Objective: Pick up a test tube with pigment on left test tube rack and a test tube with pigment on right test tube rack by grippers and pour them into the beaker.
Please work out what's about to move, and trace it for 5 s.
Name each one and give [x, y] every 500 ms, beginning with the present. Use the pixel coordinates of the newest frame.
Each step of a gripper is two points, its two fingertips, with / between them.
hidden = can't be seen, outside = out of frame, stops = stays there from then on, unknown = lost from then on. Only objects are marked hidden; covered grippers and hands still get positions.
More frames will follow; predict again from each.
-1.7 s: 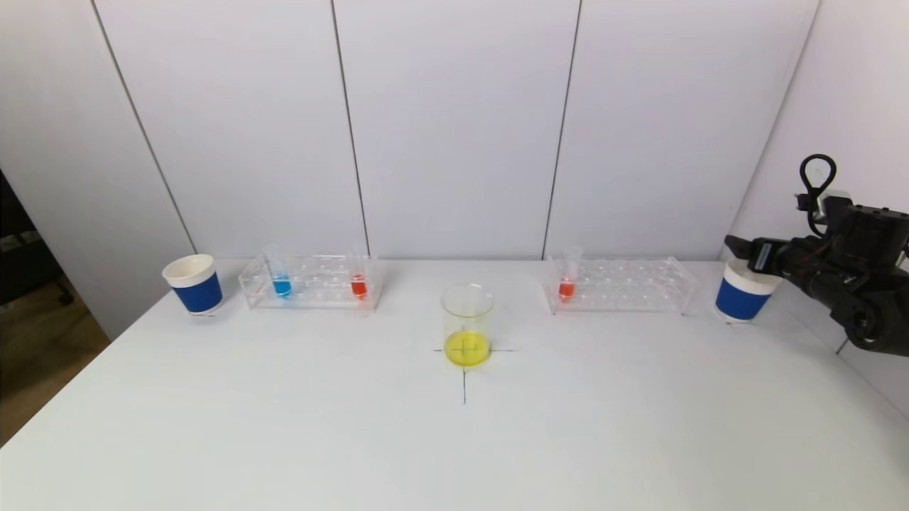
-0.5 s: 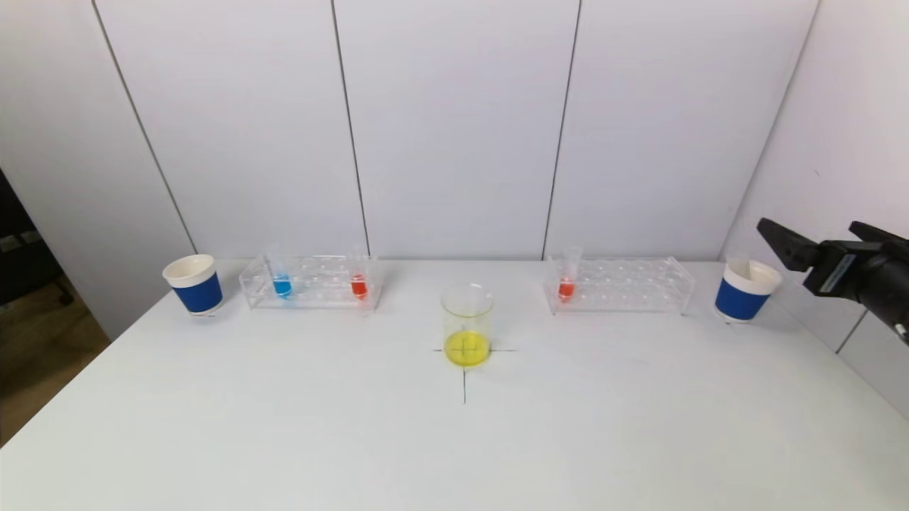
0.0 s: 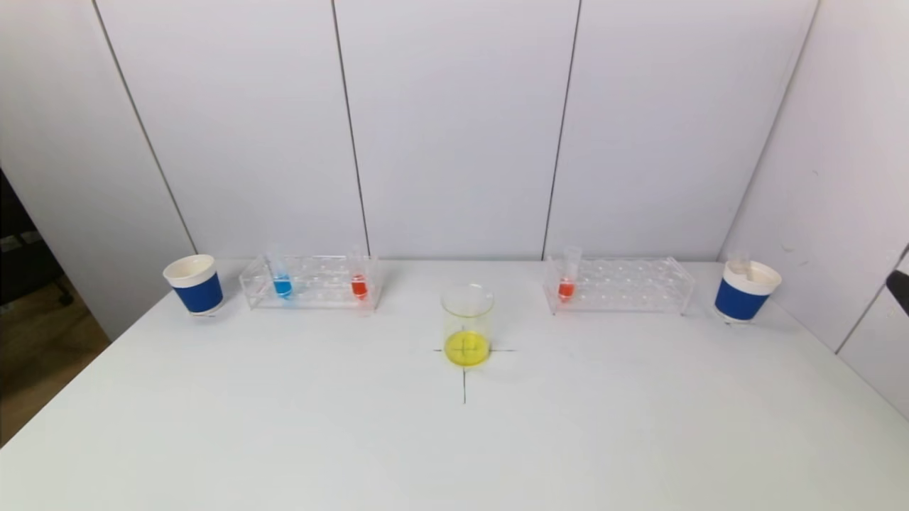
robot's left gripper: outside outside outside outside outside outside outside outside/[19, 284] [55, 189]/[160, 195] [170, 189]/[259, 194] [236, 213]/[312, 215]

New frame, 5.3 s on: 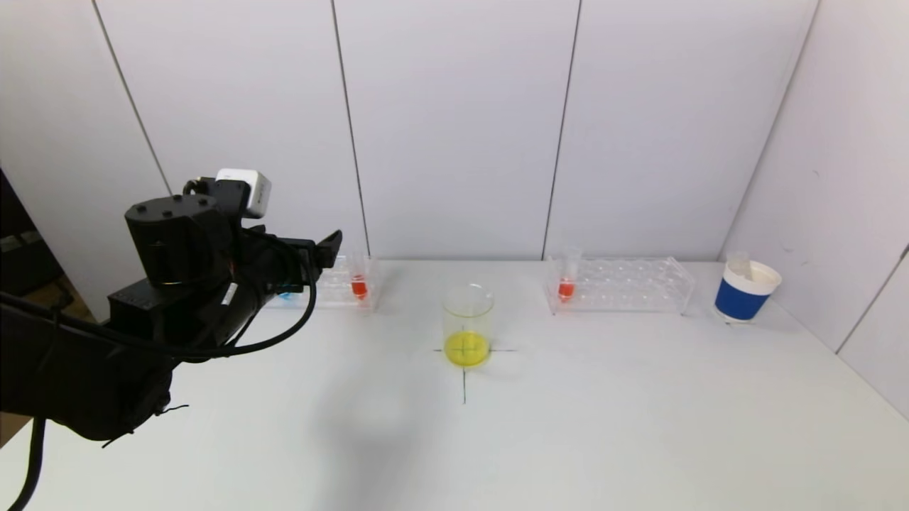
robot's left gripper: [259, 223]/[330, 226] [282, 238]/[348, 241] [294, 251]/[356, 253] [299, 252]/[360, 253] [308, 249]/[367, 249] [313, 248]/[372, 249] [316, 249]/[374, 249] [317, 256]/[374, 256] [319, 260]/[375, 260] [322, 257]/[377, 258] [324, 251]/[379, 252]

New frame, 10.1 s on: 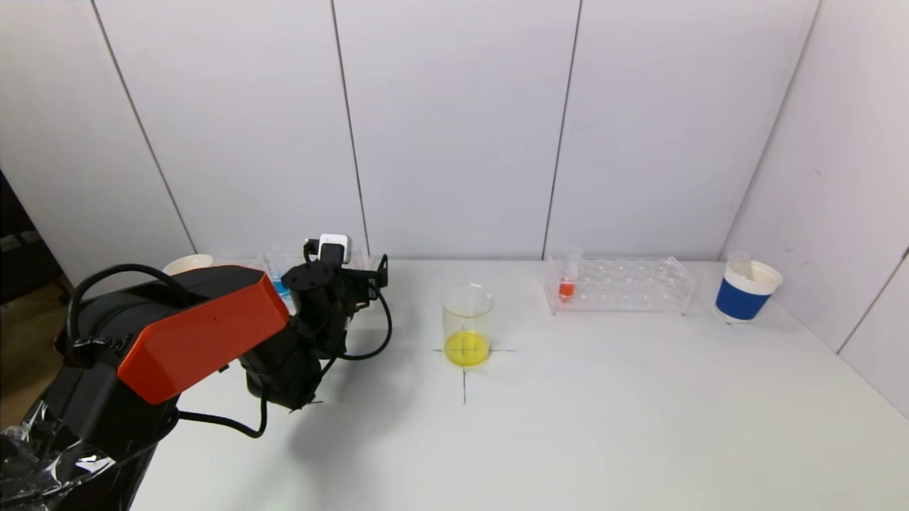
test tube with red pigment: [358, 275] [358, 275] [358, 275] [357, 273] [357, 270] [350, 250] [345, 226] [347, 205] [364, 195] [388, 196] [414, 201]
robot's left gripper: [327, 250]/[380, 252] [331, 251]/[378, 252] [348, 251]/[361, 252] [348, 251]/[361, 252] [347, 247]/[360, 247] [342, 228]/[355, 228] [335, 202]/[348, 202] [335, 182]/[350, 183] [352, 166]/[367, 167] [384, 161]/[399, 164] [411, 169]/[425, 174]

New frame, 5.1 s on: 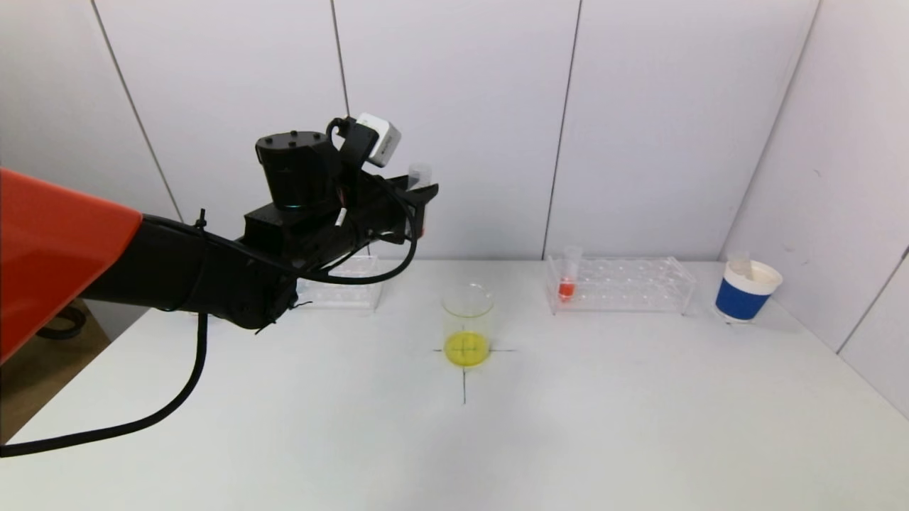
test tube with red pigment: [418, 202] [425, 208] [433, 214] [438, 221] [441, 227] [444, 234] [445, 238] [448, 250] stops
robot's left gripper: [415, 170]/[429, 176] [439, 182]/[451, 190] [450, 183]/[459, 194] [454, 198]/[460, 211] [461, 217]/[466, 233] [459, 218]/[462, 234] [458, 220]/[459, 236] [461, 233]/[461, 248] [463, 241]/[462, 256] stops

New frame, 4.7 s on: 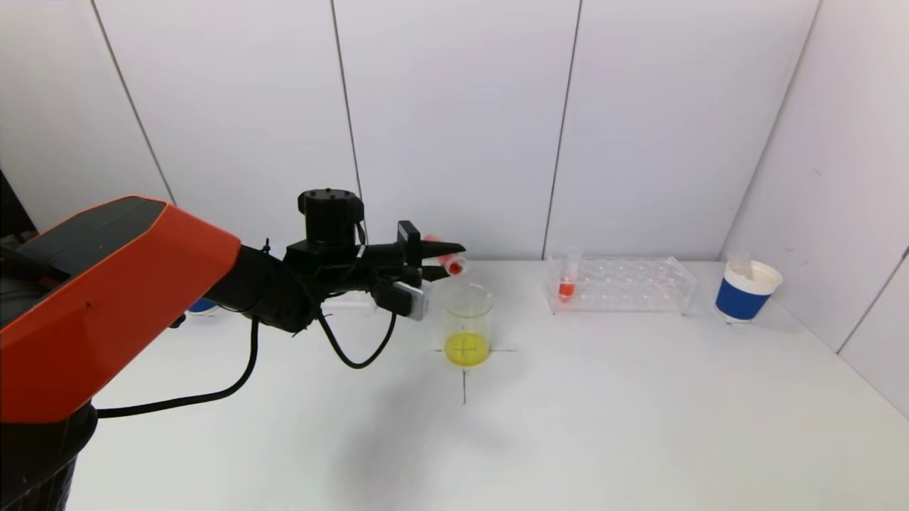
test tube with red pigment: [445, 255] [445, 258] [445, 256] [446, 254] [447, 252] [449, 250] [450, 251] [448, 248] [435, 224] [423, 200] [402, 175]
robot's left gripper: [462, 244]/[460, 258] [461, 247]/[459, 261] [460, 248]/[458, 261] [460, 245]/[457, 257] [465, 243]/[461, 255] [465, 242]/[460, 253] [468, 244]/[463, 255] [465, 243]/[460, 254] [462, 225]/[461, 239] [446, 181]/[451, 196] [408, 140]/[419, 152]

